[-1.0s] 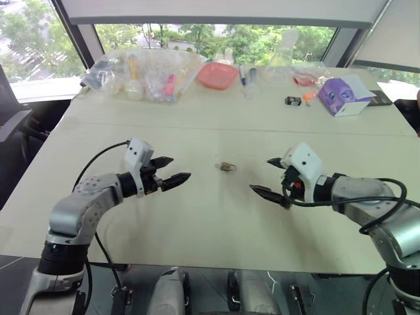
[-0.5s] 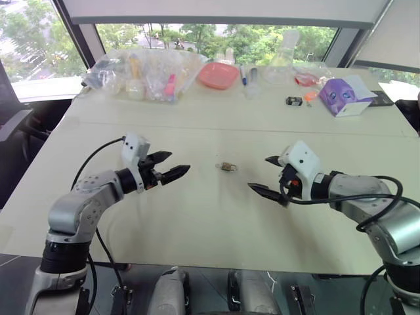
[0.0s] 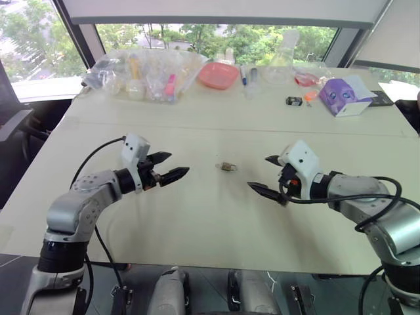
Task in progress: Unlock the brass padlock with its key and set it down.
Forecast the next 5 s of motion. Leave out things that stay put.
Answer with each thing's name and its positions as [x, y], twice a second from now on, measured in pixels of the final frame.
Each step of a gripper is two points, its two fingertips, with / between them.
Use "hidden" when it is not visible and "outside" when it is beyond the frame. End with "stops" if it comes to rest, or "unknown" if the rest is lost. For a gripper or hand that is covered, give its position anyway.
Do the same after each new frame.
brass padlock: [228, 167] [226, 167] [224, 167] [226, 166] [217, 130] [217, 130] [219, 130] [220, 131] [218, 130] [216, 128] [213, 127]
small key with ring: [219, 166] [216, 165] [215, 165] [217, 164] [207, 128] [207, 128] [210, 128] [211, 129] [209, 128] hidden hidden
left gripper: [172, 154]/[190, 168] [170, 150]/[180, 172] [173, 159]/[183, 182] [177, 154]/[188, 175] [195, 125]/[203, 132] [207, 123]/[211, 128] [211, 126]/[213, 129] [213, 128]/[214, 130] [207, 120]/[212, 130] [214, 120]/[217, 128] [214, 122]/[215, 127]
right gripper: [264, 159]/[247, 182] [238, 159]/[228, 183] [226, 156]/[218, 177] [221, 162]/[219, 168] [214, 123]/[210, 133] [214, 123]/[210, 133] [216, 123]/[212, 133] [217, 124]/[213, 134] [215, 122]/[211, 133] [214, 120]/[210, 133] [219, 111]/[210, 140]

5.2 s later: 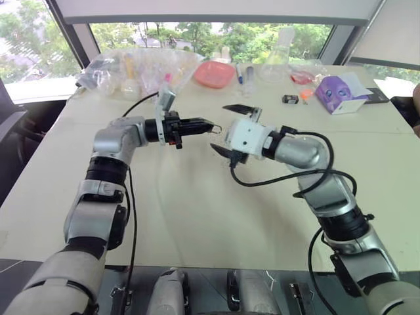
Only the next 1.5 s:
brass padlock: [211, 127] [212, 119] [211, 123] [233, 152]
left gripper: [213, 123]/[214, 127] [212, 114]/[214, 119] [213, 117]/[214, 120] [236, 146]/[236, 150]
right gripper: [222, 107]/[210, 144] [246, 94]/[220, 121] [245, 99]/[219, 125] [269, 153]/[247, 181]

